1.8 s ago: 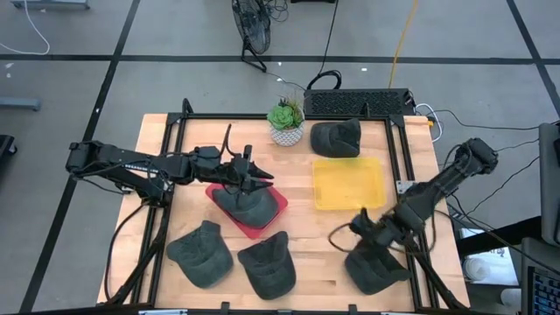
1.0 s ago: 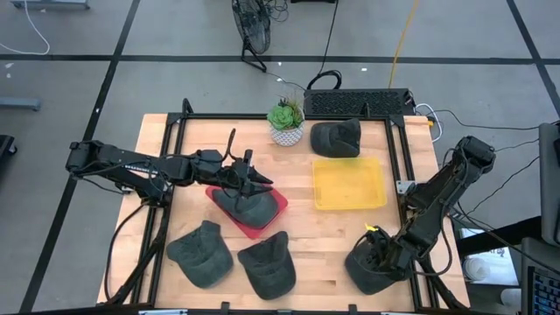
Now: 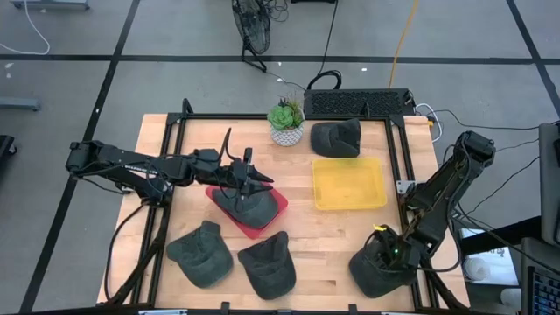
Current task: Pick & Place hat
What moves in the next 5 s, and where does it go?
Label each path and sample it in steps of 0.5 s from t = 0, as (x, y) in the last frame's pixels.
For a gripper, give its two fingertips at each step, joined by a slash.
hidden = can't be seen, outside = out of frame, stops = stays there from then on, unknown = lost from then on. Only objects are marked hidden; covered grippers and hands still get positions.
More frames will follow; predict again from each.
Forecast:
black baseball cap: (381, 270) (379, 274) (376, 277) (375, 274) (366, 270) (336, 239) (324, 186) (331, 185) (339, 184) stops
robot's left gripper: (275, 182)/(274, 188) (275, 182)/(274, 188) (275, 182)/(274, 188) (275, 182)/(274, 188) (275, 182)/(274, 187) (275, 181)/(274, 187) (275, 181)/(274, 187) (275, 181)/(274, 187) (271, 185)/(270, 191) (254, 182)/(253, 188) (252, 173)/(252, 179)
robot's right gripper: (379, 268)/(386, 264) (375, 274)/(383, 270) (373, 276)/(379, 272) (371, 271)/(375, 267) (364, 271)/(365, 271) (335, 239)/(335, 239) (329, 183)/(329, 183) (337, 178)/(337, 178) (344, 181)/(344, 181) stops

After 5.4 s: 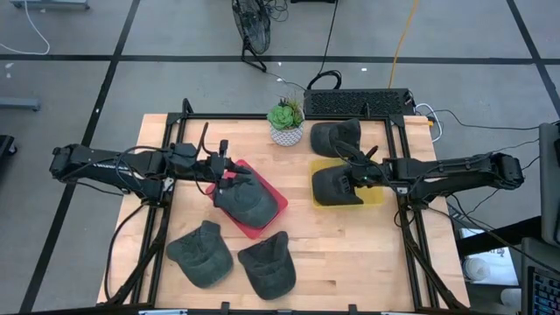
robot's left gripper: (253, 174)/(252, 180) (253, 174)/(252, 180) (253, 174)/(252, 180) (251, 176)/(250, 181) (249, 187)/(248, 192) (237, 202)/(237, 207) (199, 234)/(201, 239) (193, 244)/(198, 252) (190, 250)/(197, 262) (197, 251)/(203, 263) (199, 253)/(202, 259)
robot's right gripper: (337, 177)/(339, 176) (333, 173)/(337, 171) (326, 197)/(326, 193) (320, 184)/(321, 179) (313, 190)/(314, 185) (311, 206)/(311, 200) (312, 205)/(312, 200) (313, 211)/(313, 206) stops

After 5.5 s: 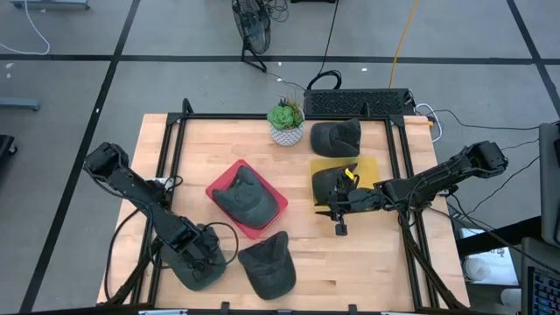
dark green baseball cap: (194, 258) (213, 251) (243, 207) (255, 199) (254, 198) (253, 200) (253, 200) (257, 204) stops
robot's left gripper: (196, 262)/(196, 262) (209, 260)/(210, 261) (241, 214)/(242, 216) (253, 203)/(253, 204) (251, 204)/(251, 206) (249, 207)/(250, 207) (249, 206)/(250, 207) (248, 203)/(251, 208) (253, 201)/(257, 207) (256, 205)/(259, 212) (257, 202)/(257, 202)

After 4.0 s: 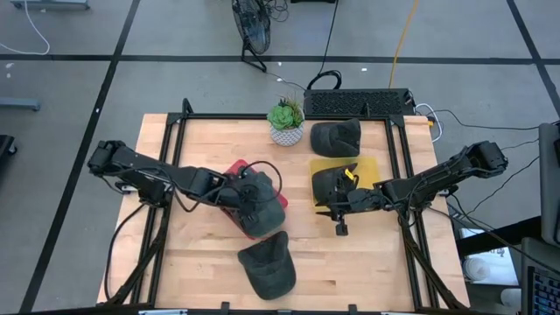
dark green baseball cap: (257, 204) (258, 202) (258, 200) (258, 200) (257, 199) (256, 198) (249, 193) (245, 191) stops
robot's left gripper: (253, 201)/(257, 207) (256, 205)/(259, 212) (257, 202)/(257, 202) (255, 195)/(259, 206) (257, 195)/(261, 203) (259, 199)/(259, 200) (248, 196)/(249, 197) (243, 192)/(243, 192) (249, 200)/(250, 201) (256, 196)/(259, 201) (251, 165)/(255, 170)

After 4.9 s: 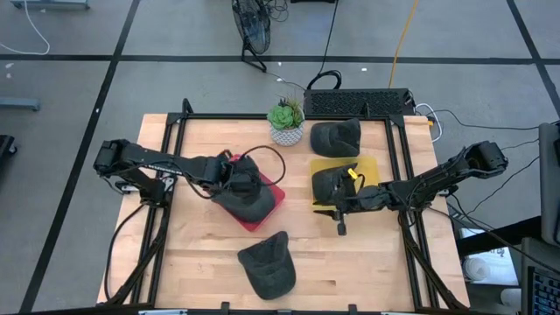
robot's left gripper: (246, 171)/(250, 176) (253, 151)/(256, 156) (241, 164)/(244, 169) (244, 158)/(247, 163) (237, 162)/(238, 169) (222, 200)/(222, 207) (217, 210)/(218, 217) (223, 200)/(224, 206) (224, 199)/(225, 205) (236, 199)/(236, 205) (240, 174)/(241, 180)
robot's right gripper: (312, 210)/(312, 204) (313, 210)/(312, 205) (314, 208)/(314, 202) (313, 205)/(313, 199) (295, 185)/(295, 183) (264, 169)/(264, 169) (252, 171)/(252, 171) (251, 179)/(251, 179) (251, 181)/(251, 181) stops

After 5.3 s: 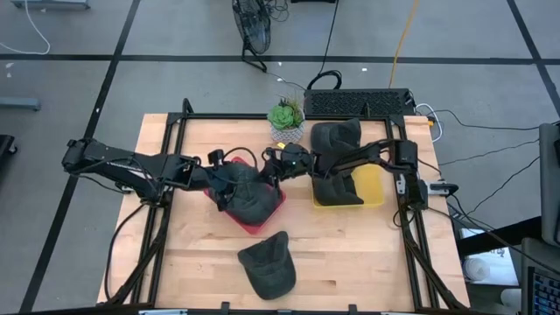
robot's left gripper: (240, 176)/(241, 183) (242, 176)/(244, 183) (242, 179)/(243, 186) (242, 177)/(244, 183) (242, 174)/(244, 180) (242, 170)/(243, 176) (241, 179)/(242, 185) (241, 180)/(242, 186) (241, 180)/(242, 187) (234, 188)/(235, 194) (228, 193)/(229, 200)
robot's right gripper: (251, 179)/(251, 179) (255, 169)/(255, 169) (254, 171)/(254, 171) (252, 174)/(252, 174) (251, 178)/(251, 178) (256, 181)/(256, 181) (258, 185)/(258, 185) (261, 186)/(261, 186) (259, 181)/(259, 181) (264, 179)/(264, 179) (271, 193)/(271, 193)

